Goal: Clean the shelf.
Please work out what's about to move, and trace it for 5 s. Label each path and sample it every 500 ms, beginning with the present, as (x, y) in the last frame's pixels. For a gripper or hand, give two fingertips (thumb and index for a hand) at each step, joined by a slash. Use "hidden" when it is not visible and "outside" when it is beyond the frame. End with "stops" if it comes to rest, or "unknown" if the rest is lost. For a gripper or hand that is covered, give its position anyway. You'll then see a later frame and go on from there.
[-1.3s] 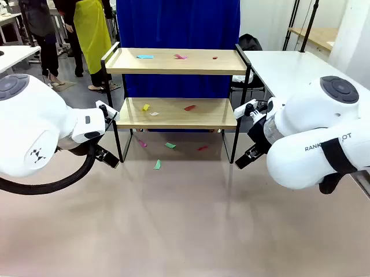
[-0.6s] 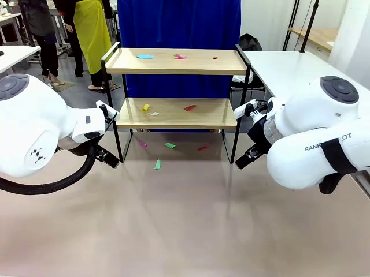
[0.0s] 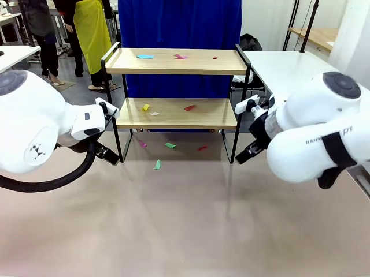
robot's left gripper: (117, 163)/(96, 151) (98, 138)/(83, 127) (66, 132)/(66, 119) (67, 132)/(66, 119) (59, 115)/(59, 105) (55, 117)/(61, 105) (51, 114)/(57, 100) (41, 110)/(49, 94) (36, 106)/(45, 90) stops
robot's right gripper: (257, 148)/(238, 161) (286, 117)/(266, 127) (306, 113)/(295, 124) (305, 113)/(294, 124) (318, 105)/(308, 114) (320, 101)/(315, 113) (323, 98)/(319, 112) (325, 92)/(322, 106) (329, 88)/(325, 102) stops

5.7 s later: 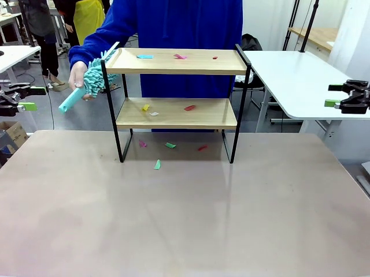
teal microfiber duster: (92, 79) (93, 78) (93, 77) (94, 68) (93, 65) (92, 66) (91, 66) stops
hand on the left: (79, 86)/(85, 98) (81, 84)/(86, 96) (81, 83)/(87, 95) (81, 74)/(87, 87) (80, 72)/(86, 85) (79, 73)/(85, 86) (77, 73)/(84, 87) stops
robot's left gripper: (36, 107)/(45, 91) (36, 107)/(45, 91) (36, 104)/(45, 90) (29, 64)/(32, 56) (36, 55)/(20, 48) (55, 65)/(35, 59) (66, 65)/(42, 59) (78, 76)/(48, 70) (89, 94)/(60, 90) (81, 95)/(59, 91) (75, 94)/(69, 93)

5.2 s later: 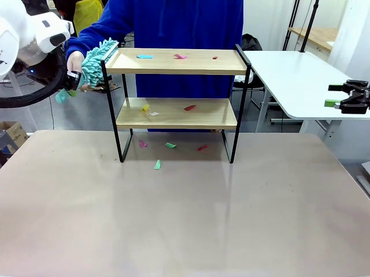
teal microfiber duster: (89, 68) (88, 69) (88, 70) (80, 63) (49, 72) (30, 106) (31, 146) (33, 150) stops
hand on the left: (76, 75)/(83, 89) (74, 77)/(81, 92) (72, 80)/(79, 97) outside outside outside outside outside outside (190, 44)/(184, 49) (190, 46)/(184, 49)
robot's left gripper: (74, 94)/(70, 93) (73, 94)/(69, 94) (73, 94)/(69, 94) (59, 87)/(55, 86) outside outside outside stops

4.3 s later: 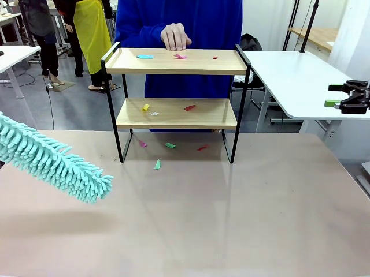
teal microfiber duster: (32, 150) (32, 150) (32, 150) (36, 144) (133, 82) (183, 15) (190, 15) (212, 12) (223, 23) (234, 33) (236, 46)
hand on the left: (190, 43)/(184, 49) (190, 45)/(184, 49) (190, 47)/(184, 50) (189, 47)/(184, 50) (188, 44)/(184, 48) (175, 94)/(171, 100) outside outside outside outside outside
robot's left gripper: outside outside outside outside (17, 51)/(21, 49) (122, 16)/(119, 14) (122, 14)/(119, 12) (178, 20)/(172, 19) (216, 40)/(210, 39) (239, 42)/(233, 43) (243, 58)/(237, 59)

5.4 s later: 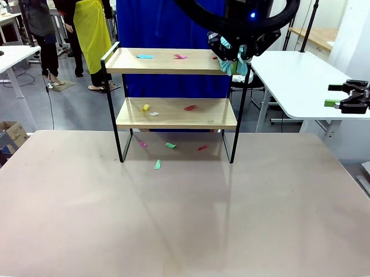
teal microfiber duster: (234, 54) (235, 55) (203, 52) (151, 52) (110, 49) (113, 35) (117, 20) (120, 12) (117, 39) (96, 110) (75, 182)
blue paper scrap: (145, 57) (145, 57) (145, 57) hidden hidden hidden hidden (96, 188) (96, 188) hidden hidden
pink paper scrap: (180, 57) (180, 57) (180, 57) hidden hidden hidden hidden (99, 154) stops
small red paper scrap: (215, 58) (215, 58) hidden hidden hidden hidden hidden (122, 142) stops
robot's left gripper: (241, 68)/(235, 68) (241, 69)/(235, 70) (207, 67)/(202, 67) (155, 76)/(150, 75) (81, 66)/(75, 63) (88, 31)/(82, 27) (93, 34)/(87, 30) (76, 24)/(71, 21) (47, 43)/(45, 39) (32, 111)/(33, 106) outside/(2, 146)

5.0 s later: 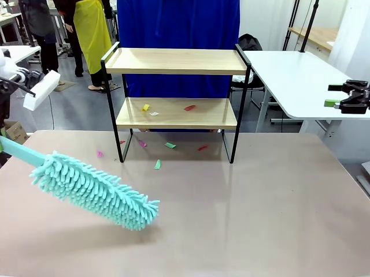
teal microfiber duster: (75, 182) (74, 180) (73, 180) (73, 180) (73, 180) (73, 180) (86, 175) (142, 157) (164, 156) (175, 156) (192, 163)
hand on the right: outside outside outside (181, 130)/(186, 135) (182, 134)/(186, 139) (183, 138)/(186, 142) (183, 138)/(186, 142) (183, 138)/(186, 142) outside outside outside
robot's left gripper: outside/(2, 146) outside/(1, 145) outside/(0, 145) outside/(0, 145) outside/(0, 145) outside/(0, 145) (7, 150)/(10, 145) (85, 153)/(85, 149) (130, 166)/(127, 163) (137, 166)/(133, 164) (159, 173)/(155, 171)

